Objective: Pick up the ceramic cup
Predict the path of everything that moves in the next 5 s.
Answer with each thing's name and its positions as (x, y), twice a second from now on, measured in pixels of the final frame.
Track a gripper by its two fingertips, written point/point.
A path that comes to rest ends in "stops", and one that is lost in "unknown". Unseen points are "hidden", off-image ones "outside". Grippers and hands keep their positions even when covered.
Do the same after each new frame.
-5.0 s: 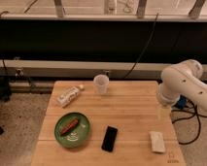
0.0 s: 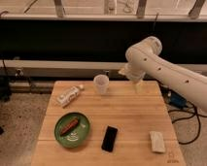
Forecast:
robot's right gripper: (135, 92)/(119, 75) (130, 90)/(114, 74) (126, 88)/(110, 73) (124, 88)/(107, 73) (121, 88)/(105, 74) (119, 88)/(103, 74) (118, 88)/(102, 75) (117, 88)/(102, 76) (117, 89)/(102, 77) (117, 90)/(102, 77) (117, 90)/(102, 78)

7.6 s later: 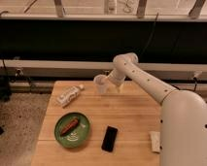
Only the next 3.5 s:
translucent white cup: (102, 84) (101, 84) (102, 84) (102, 84) (103, 85) (103, 85) (103, 81) (103, 78)
robot's right gripper: (118, 95)/(103, 83) (118, 95)/(103, 84) (116, 95)/(100, 85) (113, 94)/(101, 87) (108, 91)/(106, 89) (108, 88)/(107, 88) (109, 86)/(108, 85) (108, 84)/(107, 84)

